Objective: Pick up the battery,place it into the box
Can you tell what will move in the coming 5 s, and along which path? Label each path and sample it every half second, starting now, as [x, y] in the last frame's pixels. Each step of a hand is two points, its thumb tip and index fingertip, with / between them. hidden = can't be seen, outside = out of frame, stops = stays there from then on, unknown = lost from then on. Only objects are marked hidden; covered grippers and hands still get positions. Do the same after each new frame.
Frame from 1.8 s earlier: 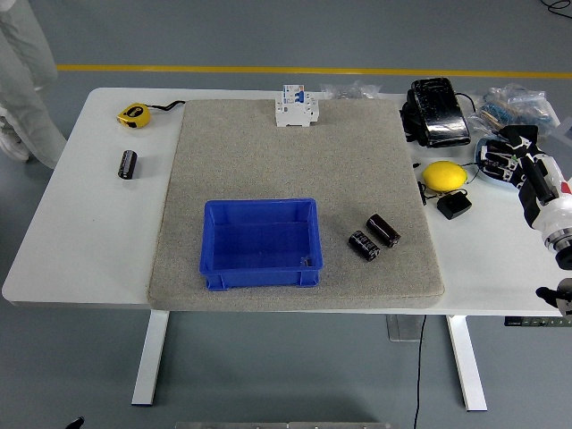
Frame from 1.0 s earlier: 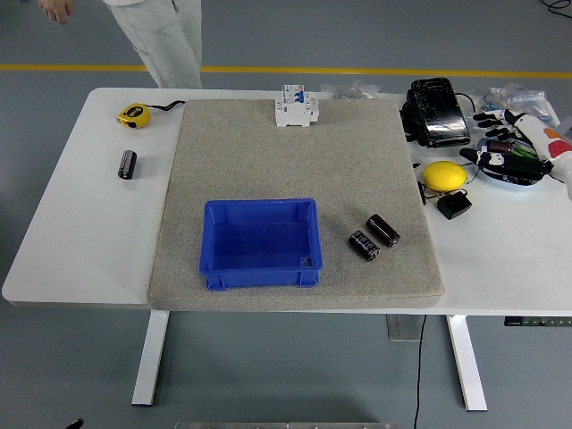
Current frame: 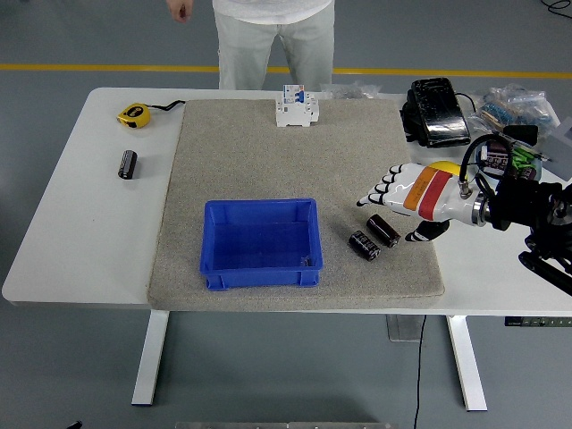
dark brown cylindrical battery: [383, 231] [383, 231] [383, 231] [383, 231] [384, 234] [386, 235] [386, 225] [361, 206] [309, 238] [286, 265] [284, 266]
right robot hand: [407, 238]/[357, 204] [395, 245]/[349, 211] [399, 247]/[353, 214] [403, 250]/[359, 218] [404, 251]/[364, 225] [399, 250]/[367, 231] [395, 239]/[369, 224] [370, 223]/[345, 206] [323, 249]/[286, 223] [301, 256]/[250, 218] [325, 239]/[273, 199]

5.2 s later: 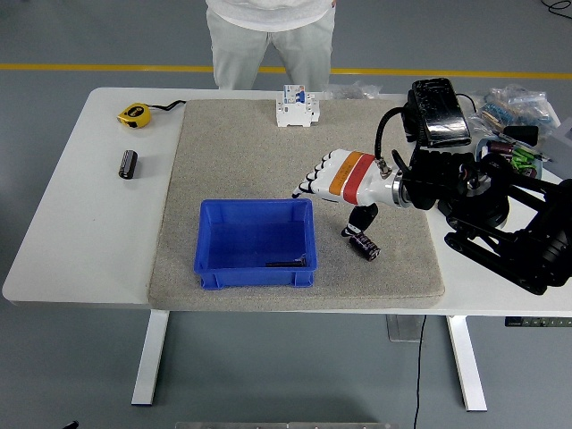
black cylindrical battery: [364, 246] [364, 246] [364, 246] [364, 246] [365, 247] [365, 241] [339, 206] [283, 212] [265, 218] [260, 237] [277, 232]
right robot hand: [343, 234]/[293, 196] [380, 248]/[341, 214] [376, 267]/[338, 236] [374, 266]/[336, 235] [374, 260]/[347, 239] [374, 256]/[347, 234] [347, 223]/[320, 198] [296, 228]/[262, 204] [277, 234]/[244, 209] [275, 231]/[222, 181] [314, 184]/[284, 123]

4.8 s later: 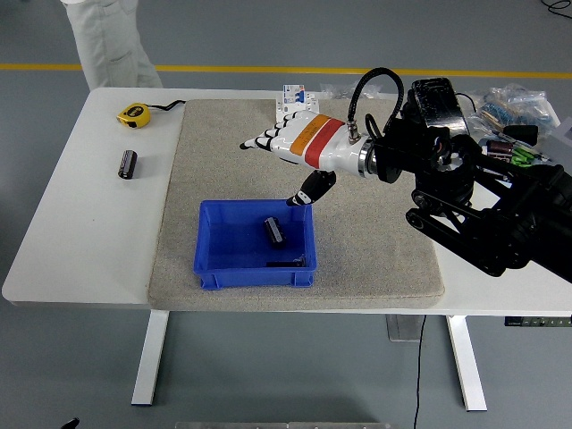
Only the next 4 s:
black cylindrical battery: [274, 232] [280, 231] [267, 235] [267, 235] [269, 234] [273, 233] [265, 235] [262, 237] [268, 234]
right robot hand: [288, 203]/[241, 147] [354, 156]/[348, 87] [455, 85]/[459, 55] [482, 110]/[492, 87] [504, 131]/[517, 113] [504, 131]/[515, 113] [504, 131]/[515, 117] [504, 131]/[518, 119] [504, 131]/[521, 115]

